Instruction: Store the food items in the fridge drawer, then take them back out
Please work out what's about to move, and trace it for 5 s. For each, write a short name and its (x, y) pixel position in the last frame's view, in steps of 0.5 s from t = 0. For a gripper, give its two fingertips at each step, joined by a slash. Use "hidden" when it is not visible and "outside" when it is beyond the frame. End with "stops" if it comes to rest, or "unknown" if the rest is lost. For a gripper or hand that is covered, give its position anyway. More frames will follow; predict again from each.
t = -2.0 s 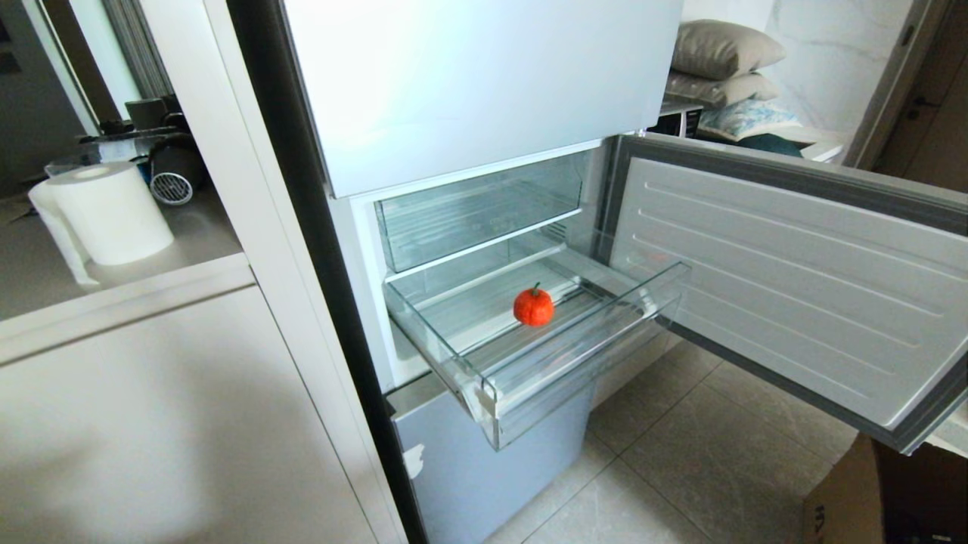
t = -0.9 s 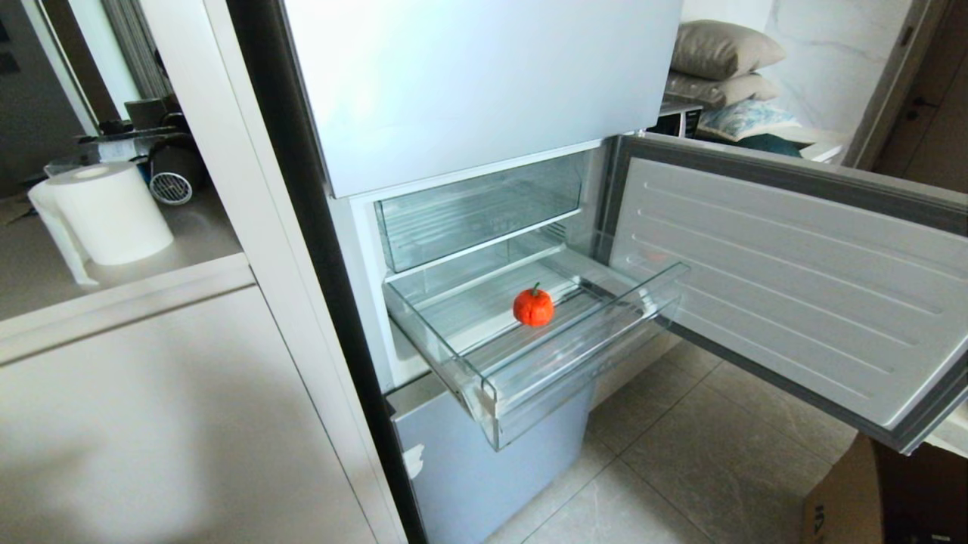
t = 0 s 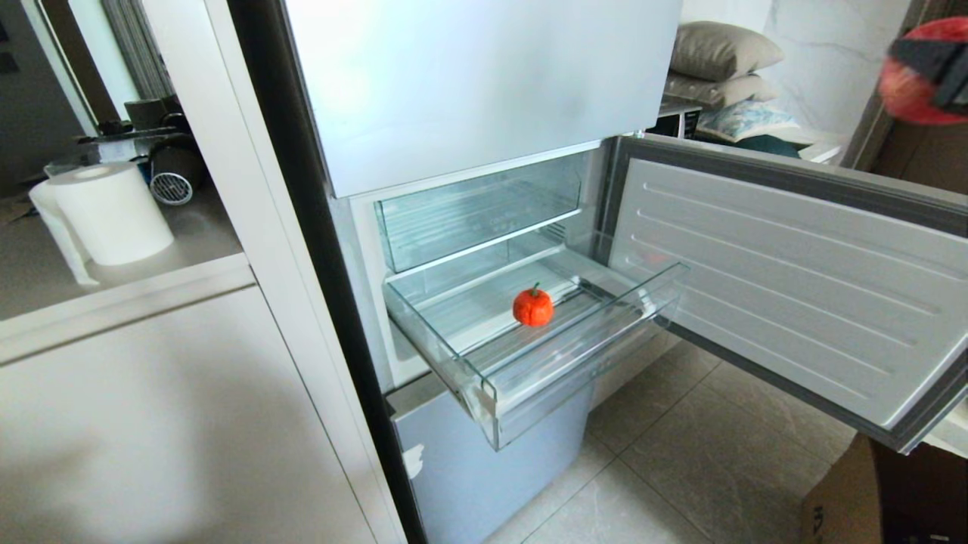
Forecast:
red apple: (935, 71) (646, 218) (540, 270) (532, 293) (524, 315) (520, 335) (532, 351) (537, 356) stops
right gripper: (888, 50)/(950, 57) (612, 208)/(666, 203) (510, 266)/(560, 254) (502, 271)/(555, 258) (493, 277)/(550, 261) (497, 284)/(556, 267) (546, 299)/(608, 278) (584, 321)/(617, 309) (592, 338)/(601, 335) (586, 350)/(594, 346) (581, 365)/(588, 360)

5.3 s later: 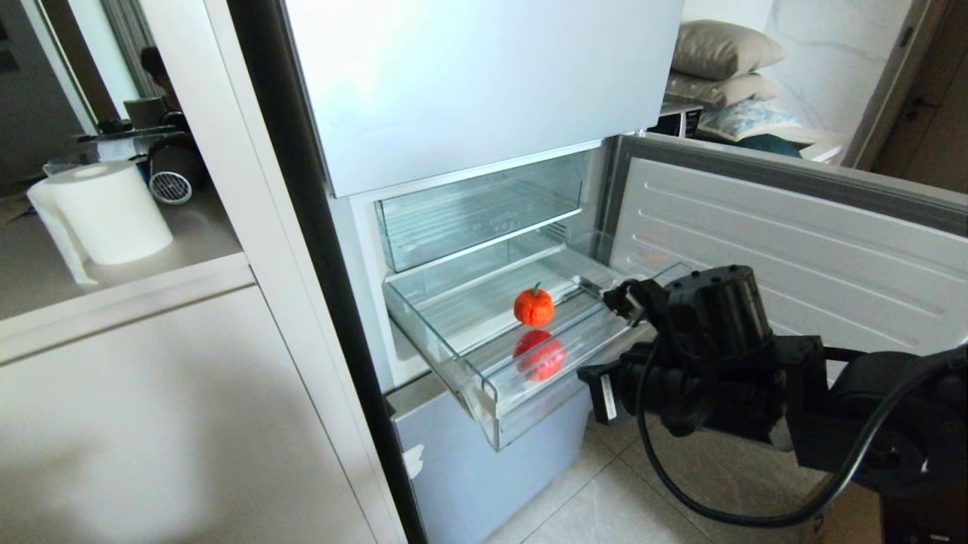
small orange pumpkin: (532, 307) (528, 305) (502, 287) (471, 265) (463, 261) stops
red apple: (538, 355) (533, 351) (500, 325) (462, 294) (454, 287) stops
clear plastic fridge drawer: (526, 325) (521, 322) (503, 305) (482, 284) (476, 278) stops
right gripper: (576, 373)/(584, 369) (544, 367)/(552, 363) (521, 334)/(528, 331) (510, 306)/(518, 302) (537, 316)/(544, 311) (658, 307)/(665, 301) outside outside outside outside outside

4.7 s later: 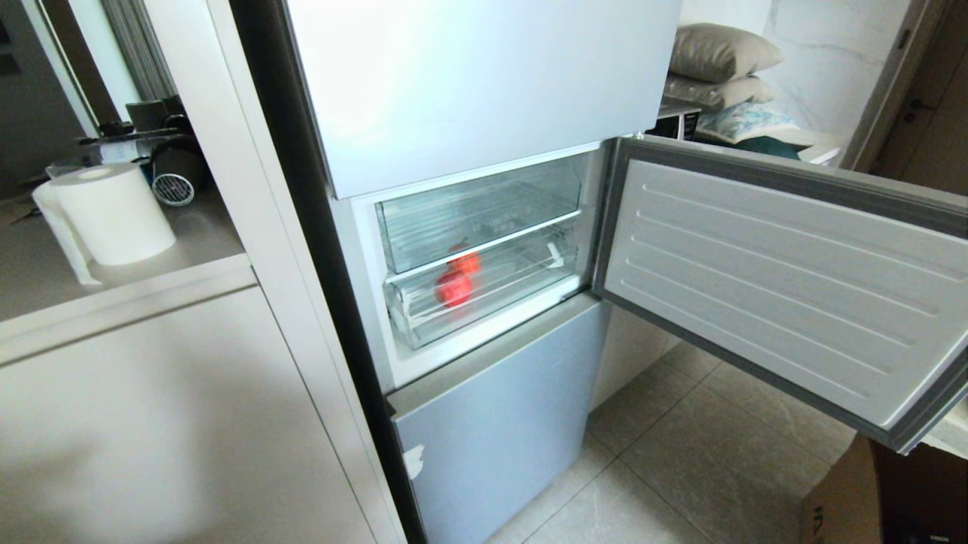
silver fridge door: (791, 277) (791, 277) (791, 277) (791, 277) (791, 277) (790, 283) (787, 298) (775, 319) (742, 333) (692, 337) (617, 325)

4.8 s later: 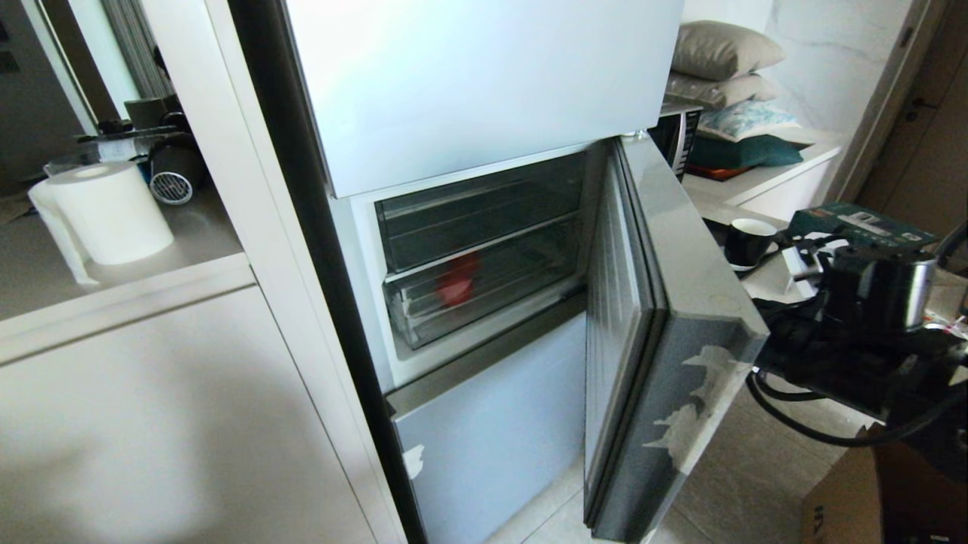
silver fridge door: (662, 340) (548, 302) (495, 276) (486, 269) stops
right gripper: (726, 305)/(732, 301) (576, 283)/(582, 278) (522, 265)/(528, 260) (552, 276)/(558, 271) (607, 305)/(613, 299) (890, 433)/(898, 427) outside outside outside outside outside

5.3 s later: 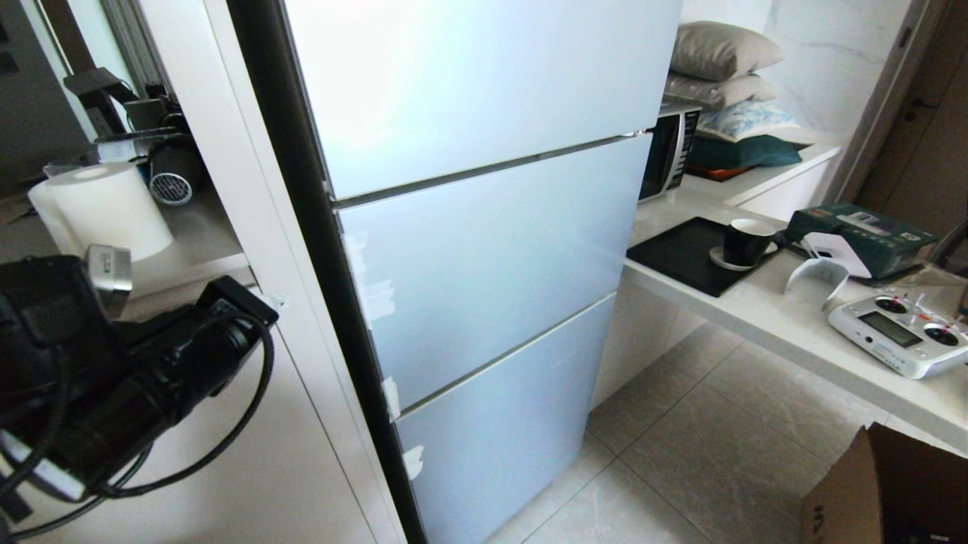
silver fridge door: (486, 269) (486, 269) (486, 269) (487, 270) (492, 272) (506, 283) (608, 320) (739, 323) (790, 295) (791, 287) (790, 298)
left gripper: (275, 298)/(281, 305) (312, 271)/(318, 277) (327, 248)/(333, 254) (336, 243)/(342, 249) (352, 246)/(358, 252) (386, 264)/(392, 272) (425, 329)/(432, 340) (371, 333)/(380, 346) (229, 348)/(238, 364) (95, 440)/(105, 453) (18, 535)/(30, 541)

